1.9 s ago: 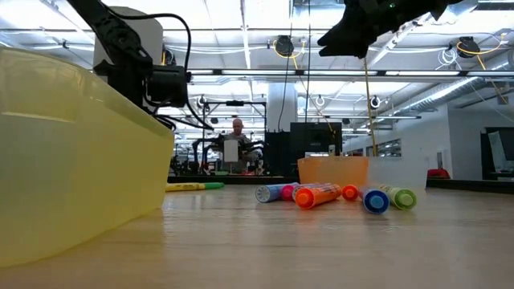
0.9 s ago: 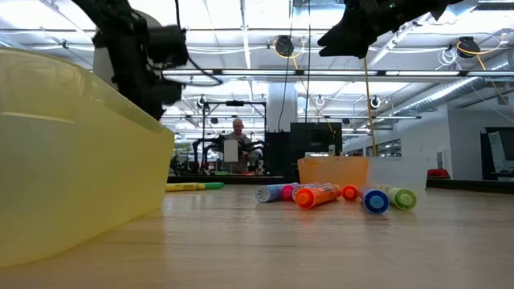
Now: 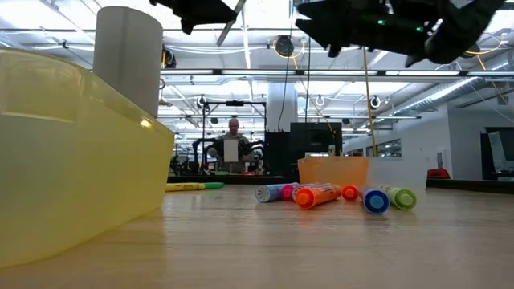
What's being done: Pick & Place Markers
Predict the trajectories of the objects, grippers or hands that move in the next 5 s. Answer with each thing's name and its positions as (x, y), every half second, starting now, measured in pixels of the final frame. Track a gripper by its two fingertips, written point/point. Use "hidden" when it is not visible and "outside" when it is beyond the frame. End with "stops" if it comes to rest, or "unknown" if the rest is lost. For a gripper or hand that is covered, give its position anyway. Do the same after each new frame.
grey marker: (234, 16) (234, 11) (234, 10) (253, 36) (311, 79) (350, 116) (364, 146) (373, 165) hidden hidden hidden
robot's left gripper: (236, 18)/(236, 17) (237, 11)/(237, 9) (237, 9)/(237, 8) (237, 11)/(237, 6) (217, 50)/(220, 45) (194, 78)/(199, 76) (196, 84)/(200, 82) (183, 92)/(189, 91) (151, 151)/(161, 155) (144, 169)/(155, 176) (149, 179)/(157, 185)
robot's right gripper: (303, 9)/(302, 21) outside/(260, 6) outside/(242, 4) (247, 14)/(248, 15) (314, 81)/(315, 81) (361, 120)/(362, 120) (368, 132)/(372, 133) (351, 112)/(358, 115) (337, 63)/(338, 71) (335, 54)/(335, 63) (335, 51)/(334, 59)

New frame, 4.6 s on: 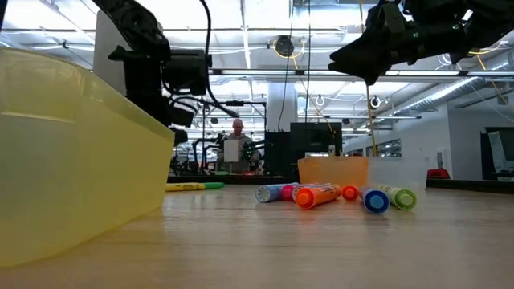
thin marker with light blue cap: hidden hidden hidden hidden hidden (243, 38) (243, 38) (247, 37) (278, 58) (342, 109) (380, 134)
robot's left gripper: (144, 172)/(154, 179) (148, 180)/(157, 186) (141, 195)/(148, 197) (148, 192)/(150, 192) (200, 116)/(201, 115) (243, 46)/(243, 44) (243, 43)/(244, 41) (244, 42)/(244, 40) (244, 43)/(246, 33) (243, 47)/(244, 38) (243, 59)/(245, 52)
robot's right gripper: (335, 53)/(335, 62) (335, 51)/(334, 60) (335, 51)/(334, 59) (335, 51)/(334, 60) (330, 59)/(330, 67) (298, 35)/(297, 47) (261, 14)/(262, 31) (249, 30)/(250, 33) (273, 53)/(273, 54) (344, 97)/(345, 97) (378, 120)/(382, 120)

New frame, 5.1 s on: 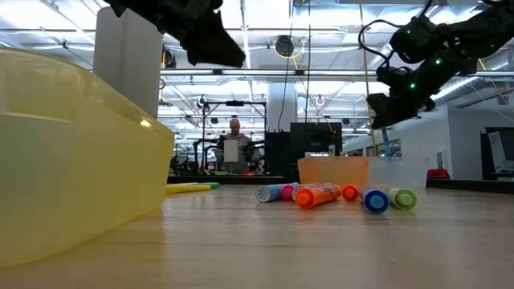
thin marker with light blue cap: (384, 136) (373, 164) stops
thin marker with dark blue cap: hidden hidden hidden hidden hidden hidden hidden hidden (268, 36) (277, 49) (288, 65)
yellow highlighter with clip: (177, 189) (177, 189) (177, 189) (177, 189) (177, 189) (191, 189) stops
yellow highlighter with label: (169, 186) (169, 186) (169, 186) (169, 186) (169, 186) (190, 187) (195, 187) stops
thin green marker: (193, 185) (193, 185) (193, 185) (193, 185) (193, 185) (242, 188) (254, 188) (259, 188) (264, 189) stops
robot's left gripper: (242, 64)/(245, 58) (205, 108)/(209, 105) (161, 145)/(167, 145) (148, 171)/(157, 172) (141, 188)/(150, 193) (134, 190)/(135, 190) (183, 134)/(184, 134) (262, 53)/(263, 52) (266, 42)/(267, 42) stops
robot's right gripper: (378, 120)/(385, 119) (359, 110)/(370, 114) (340, 71)/(343, 80) (341, 42)/(341, 52) (341, 39)/(340, 50) (341, 43)/(341, 55) (341, 44)/(340, 56) (325, 38)/(323, 49) (308, 17)/(304, 30) (278, 19)/(277, 32) (270, 31)/(270, 32)

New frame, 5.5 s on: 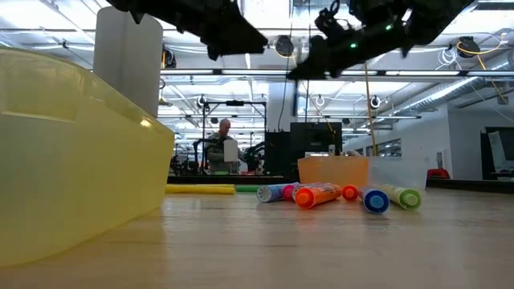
thin marker with dark blue cap: (297, 79) (360, 121) hidden hidden hidden hidden hidden hidden hidden hidden hidden
robot's left gripper: (263, 50)/(266, 43) (249, 77)/(254, 73) (249, 77)/(254, 73) (248, 79)/(253, 75) (247, 82)/(250, 78) (244, 86)/(248, 82) (237, 132)/(240, 131) (194, 169)/(194, 170) (183, 181)/(181, 182) (182, 198)/(180, 201) (178, 206)/(178, 206)
robot's right gripper: (297, 76)/(297, 76) (362, 110)/(363, 110) (366, 127)/(367, 127) (375, 131)/(377, 131) (371, 135)/(382, 134) (359, 93)/(371, 98) (347, 57)/(346, 71) stops

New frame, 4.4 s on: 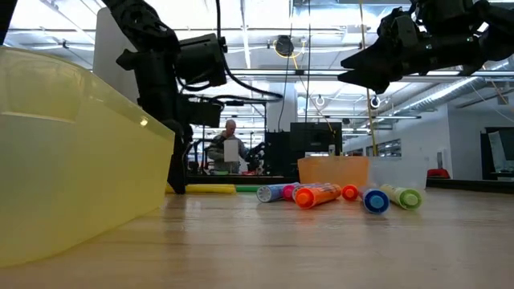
yellow highlighter with clip: (195, 189) (195, 189) (202, 140) (228, 95) (253, 49) (263, 31) (269, 33) (305, 59) (346, 94) (347, 126) hidden
robot's left gripper: (183, 191)/(180, 193) (179, 205)/(177, 207) (212, 139)/(211, 139) (266, 26)/(266, 25) (265, 31)/(265, 31) (264, 34)/(264, 33) (266, 25)/(266, 24) (262, 39)/(263, 37) (259, 48)/(259, 46) (258, 50)/(259, 49) (257, 54)/(257, 52)
robot's right gripper: (345, 60)/(344, 72) (345, 60)/(344, 73) (344, 63)/(344, 75) (325, 42)/(324, 54) (290, 22)/(289, 36) (279, 1)/(278, 15) (267, 12)/(267, 13) (301, 61)/(302, 61) (354, 89)/(355, 89) (344, 122)/(344, 122) (334, 124)/(339, 125)

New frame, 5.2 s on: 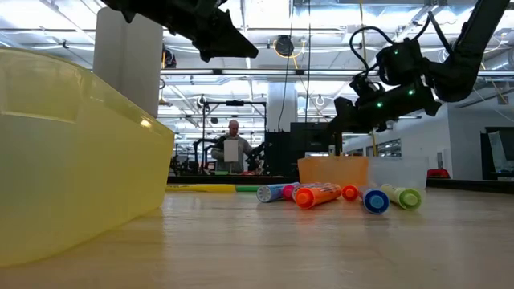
yellow highlighter with label: (198, 188) (198, 188) (198, 188) (197, 187) (197, 185) (197, 184) (227, 113) (258, 43) (258, 43) (259, 47) (264, 63)
robot's left gripper: (257, 54)/(257, 52) (251, 71)/(251, 70) (196, 150)/(196, 150) (186, 180)/(185, 182) (180, 203)/(178, 204) (186, 183)/(186, 183) (242, 76)/(241, 76) (255, 51)/(255, 50) (255, 51)/(255, 50) (255, 48)/(255, 47) (261, 45)/(263, 38)
robot's right gripper: (331, 123)/(339, 124) (310, 94)/(312, 101) (308, 100)/(307, 106) (308, 101)/(307, 107) (308, 100)/(307, 106) (308, 100)/(307, 106) (298, 95)/(300, 100) (275, 50)/(276, 56) (269, 15)/(270, 23) (266, 26)/(267, 29) (274, 64)/(275, 65)

